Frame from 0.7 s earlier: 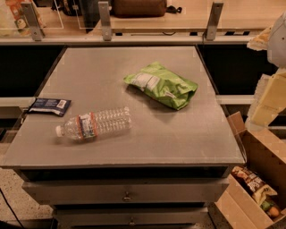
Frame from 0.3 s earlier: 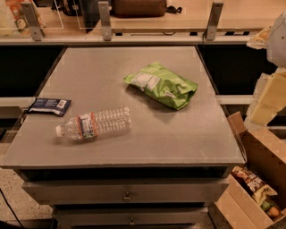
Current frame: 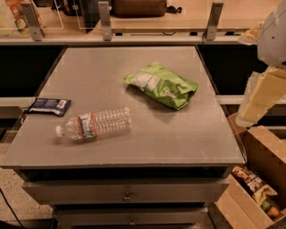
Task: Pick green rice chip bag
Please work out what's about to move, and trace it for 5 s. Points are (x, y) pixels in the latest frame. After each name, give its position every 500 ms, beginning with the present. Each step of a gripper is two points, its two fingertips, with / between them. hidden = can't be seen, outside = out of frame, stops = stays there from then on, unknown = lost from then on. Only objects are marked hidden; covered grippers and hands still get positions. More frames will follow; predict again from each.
white robot gripper with yellow fingers: (242, 124)/(239, 41) (213, 114)/(210, 37) (202, 110)/(199, 35) (201, 110)/(198, 38) (199, 108)/(196, 40) (198, 106)/(195, 41) (196, 104)/(194, 43) (193, 104)/(193, 45) (189, 106)/(190, 49) (185, 109)/(186, 54) (181, 108)/(182, 62)

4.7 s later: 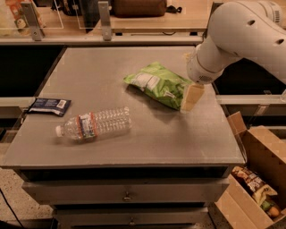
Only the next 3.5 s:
green rice chip bag: (162, 86) (159, 83) (156, 80) (154, 79) (155, 81) (156, 81) (160, 78) (163, 74)
white robot gripper with yellow fingers: (184, 111)/(185, 56) (180, 106)/(180, 64) (176, 102)/(176, 72) (173, 98)/(173, 78) (173, 96)/(173, 78) (173, 94)/(174, 76) (177, 91)/(178, 74) (178, 86)/(181, 70)

